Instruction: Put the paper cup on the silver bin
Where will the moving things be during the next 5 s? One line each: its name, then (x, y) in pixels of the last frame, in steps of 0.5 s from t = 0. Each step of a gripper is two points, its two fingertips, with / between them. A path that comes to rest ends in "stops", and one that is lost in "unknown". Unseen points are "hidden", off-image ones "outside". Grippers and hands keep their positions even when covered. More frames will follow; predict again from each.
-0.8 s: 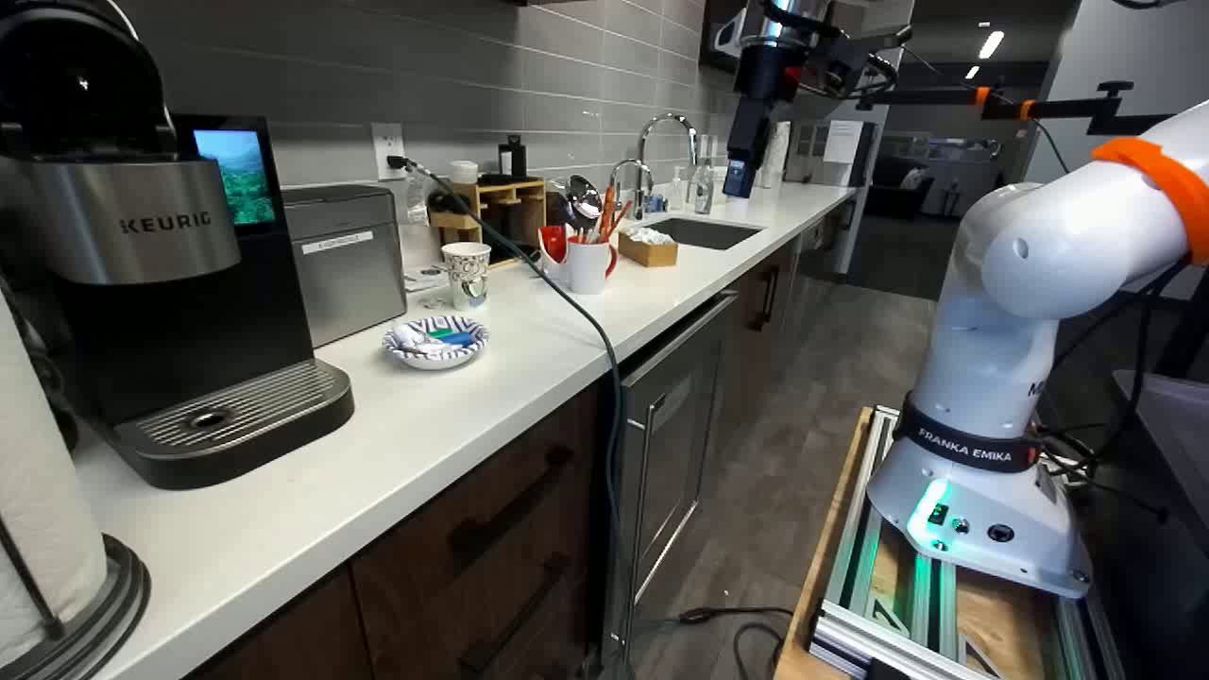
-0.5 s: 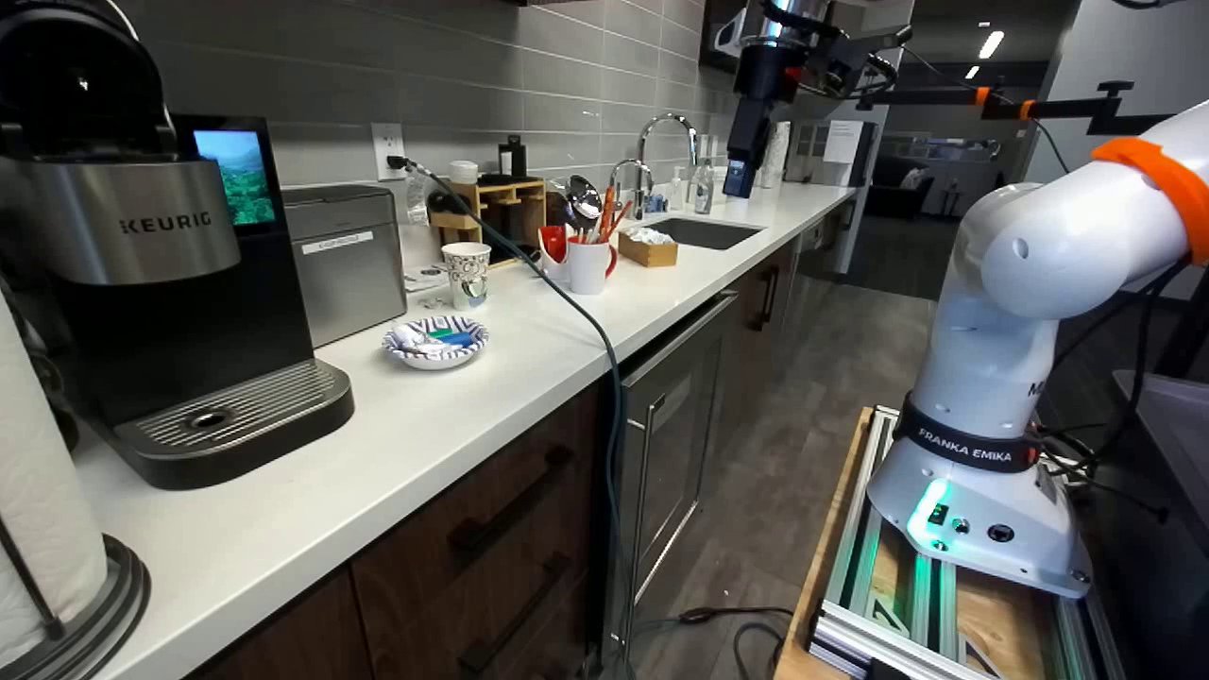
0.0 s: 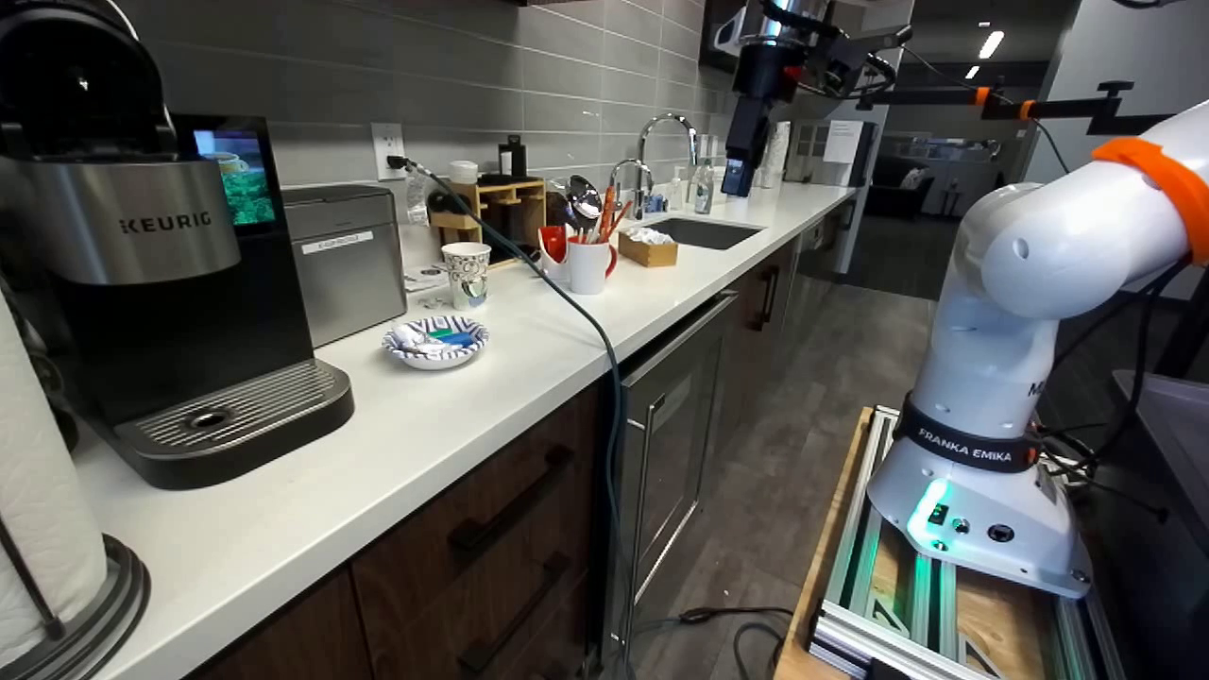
gripper: (737, 198)/(729, 197) (635, 183)/(616, 177) (551, 207)/(523, 203) (528, 249)/(496, 250) (523, 249)/(488, 248) (505, 241)/(470, 250) (480, 220)/(450, 241) (470, 233)/(441, 254) (473, 237)/(444, 258) (472, 260)/(456, 272) (455, 263)/(454, 264)

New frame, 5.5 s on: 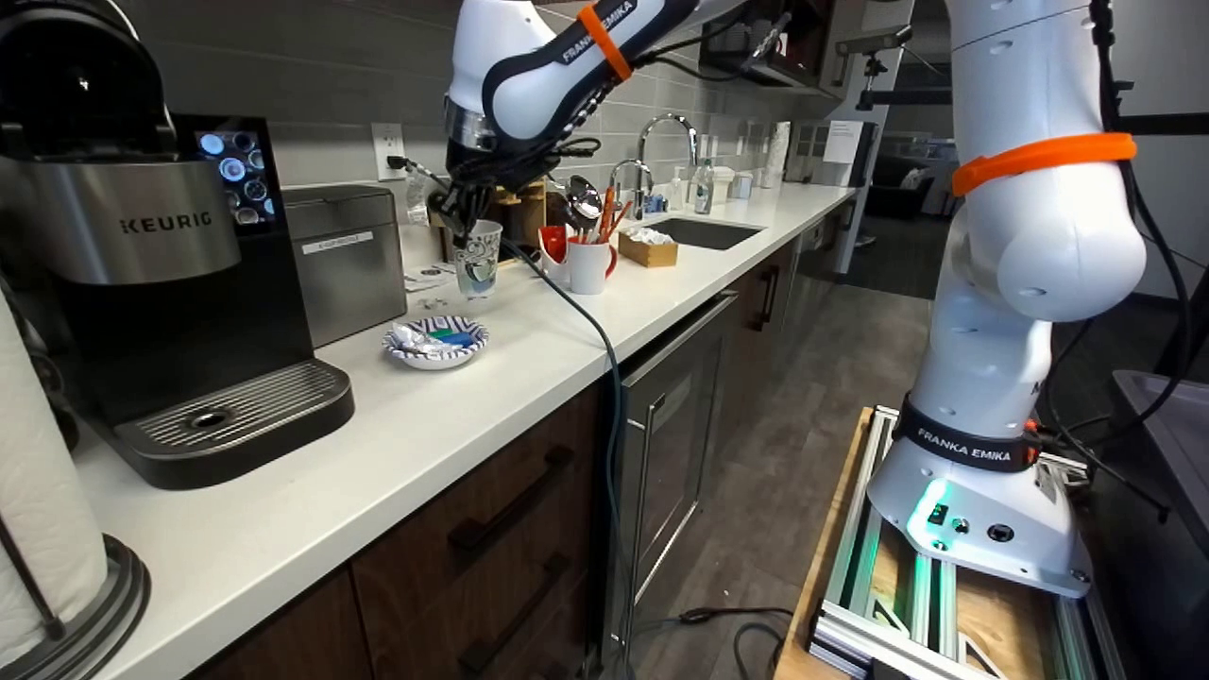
patterned paper cup: (474, 259) (454, 234) (416, 188) (369, 154) (319, 129) (286, 122) (284, 141) (274, 149) (266, 153) stops
gripper: (460, 244)/(459, 245) (438, 210)/(437, 211) (413, 183)/(412, 184) (345, 120)/(344, 121) (274, 127)/(274, 129) (292, 116)/(293, 117) (284, 136)/(285, 138) (281, 125)/(284, 146) (257, 82)/(257, 118) (277, 50)/(255, 79) (397, 79)/(371, 103)

